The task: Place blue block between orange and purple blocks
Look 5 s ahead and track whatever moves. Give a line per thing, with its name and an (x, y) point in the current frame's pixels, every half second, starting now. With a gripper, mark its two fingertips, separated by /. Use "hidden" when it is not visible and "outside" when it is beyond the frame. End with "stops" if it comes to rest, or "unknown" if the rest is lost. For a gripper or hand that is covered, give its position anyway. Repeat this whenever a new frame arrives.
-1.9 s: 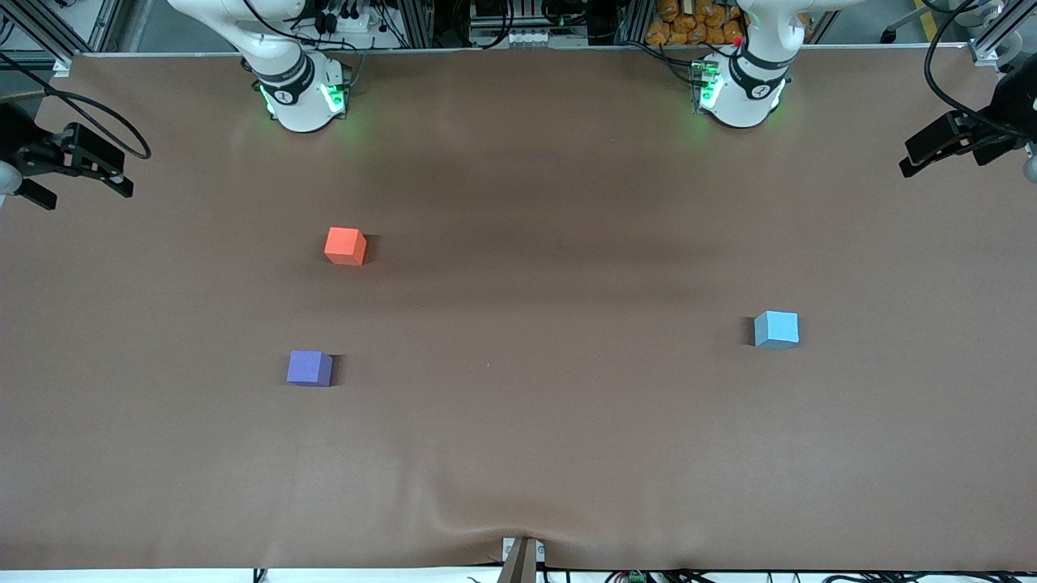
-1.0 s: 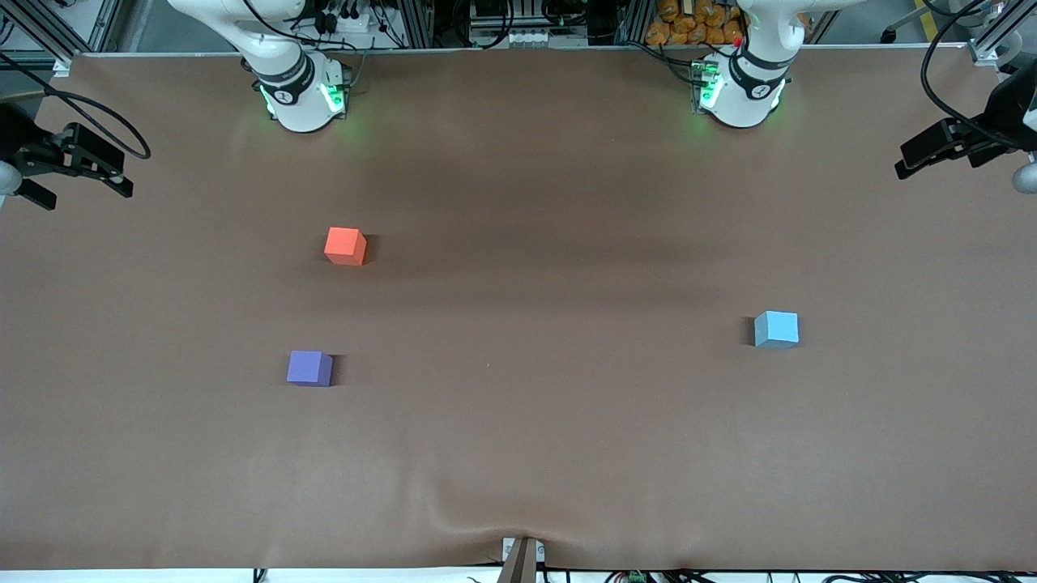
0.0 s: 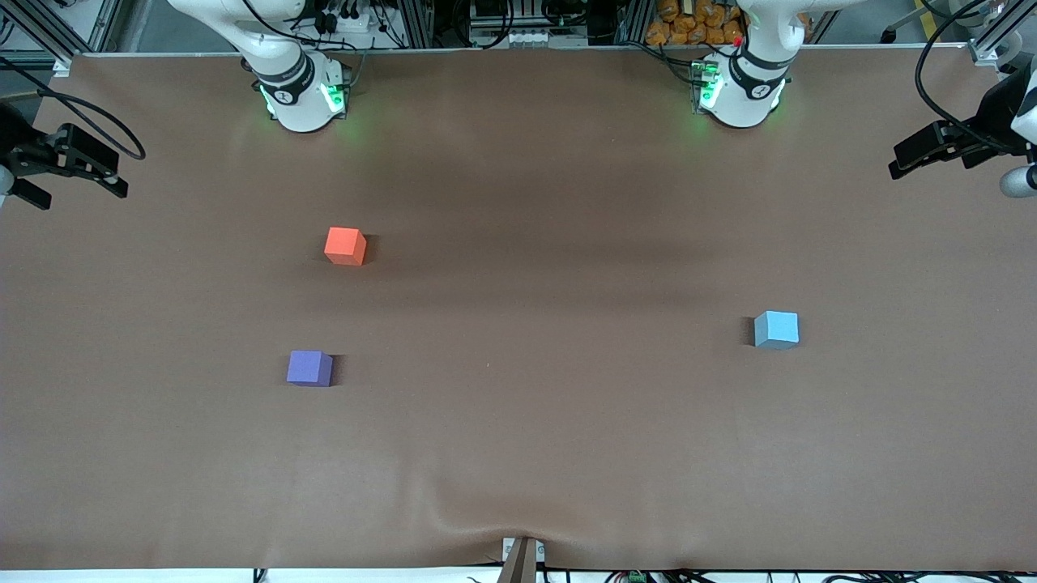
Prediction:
robot's left gripper: (894, 173)/(961, 163) (889, 183)/(954, 173) (859, 247)/(918, 238) (853, 278)/(912, 268) (838, 300)/(893, 290) (782, 323)/(828, 316) (765, 326)/(808, 320) (762, 325)/(805, 322) (759, 329)/(801, 326) (757, 331)/(783, 330) (728, 332)/(754, 330)

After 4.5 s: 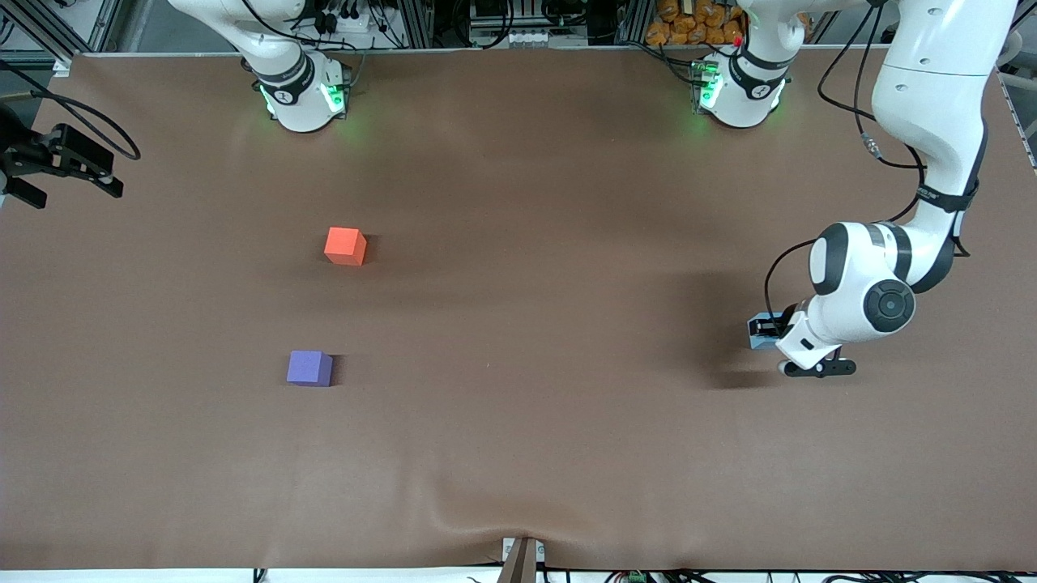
light blue cube: (771, 330) hidden hidden hidden hidden hidden hidden (483, 295) stops
robot's left gripper: (757, 331)/(782, 330) (725, 332)/(751, 329) (617, 319)/(640, 311) (516, 300)/(539, 292) (479, 299)/(502, 292) (472, 294)/(495, 288) (461, 296)/(502, 287) (548, 294)/(602, 283) (689, 278)/(748, 260) (831, 241)/(896, 226) (880, 208)/(945, 193)
robot's right gripper: (48, 202)/(119, 192) (48, 203)/(118, 193) (49, 204)/(119, 194) (55, 207)/(125, 197) (64, 223)/(130, 214) (67, 225)/(132, 216) (70, 226)/(135, 217) (148, 240)/(207, 223) (335, 307)/(386, 292) (426, 317)/(470, 302) (449, 311)/(491, 298)

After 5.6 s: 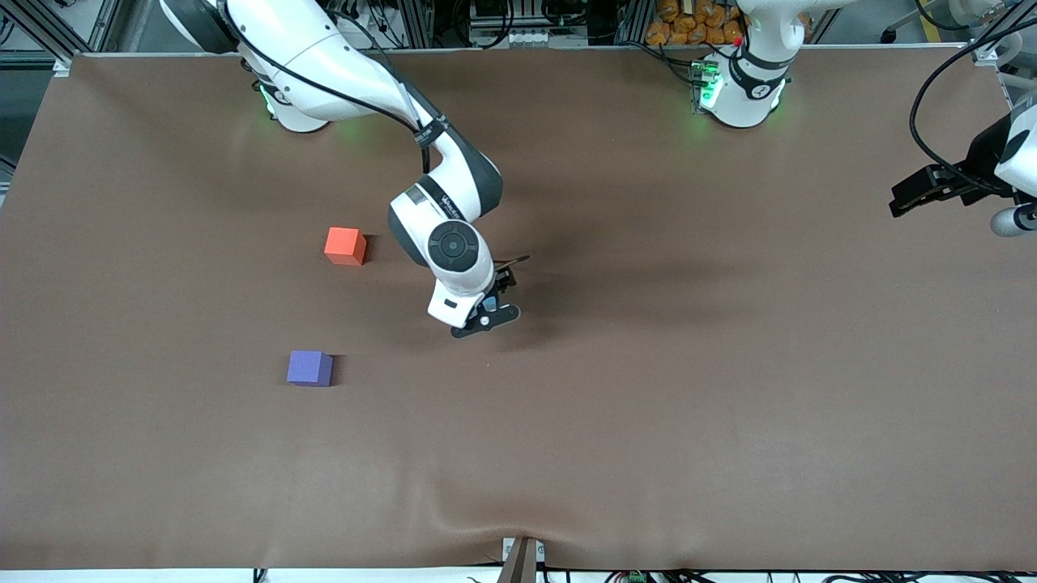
light blue cube: (483, 295) hidden hidden (327, 304) stops
robot's left gripper: (896, 211)/(960, 200) (921, 200)/(985, 194) (914, 200)/(978, 193) (914, 197)/(978, 189) (917, 185)/(981, 176) (927, 188)/(993, 179) (925, 172)/(989, 160) (924, 169)/(989, 157) (923, 173)/(989, 162) (925, 176)/(990, 165) (854, 186)/(919, 181)
robot's right gripper: (458, 304)/(498, 289) (463, 301)/(491, 293) (413, 311)/(439, 306) (309, 305)/(335, 302) (306, 302)/(330, 300) (304, 304)/(327, 304) (311, 301)/(333, 301) (303, 299)/(340, 299) (241, 292)/(294, 292) (144, 271)/(211, 272) (29, 199)/(110, 195)

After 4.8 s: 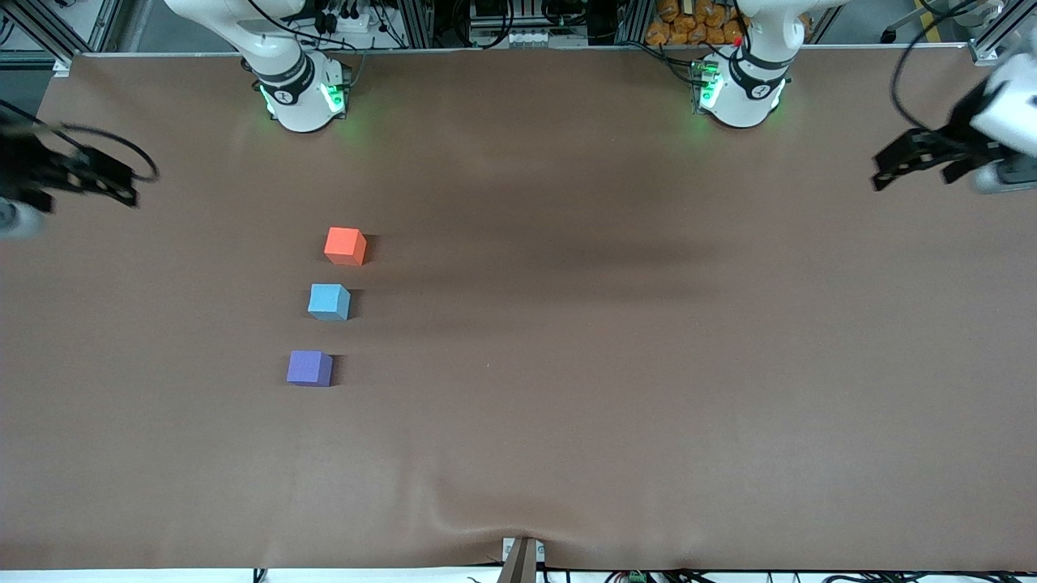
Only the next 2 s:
robot's right gripper: (55, 205)/(133, 200) (49, 206)/(125, 205) (70, 200)/(141, 198) (74, 200)/(145, 198) (80, 195)/(150, 192)

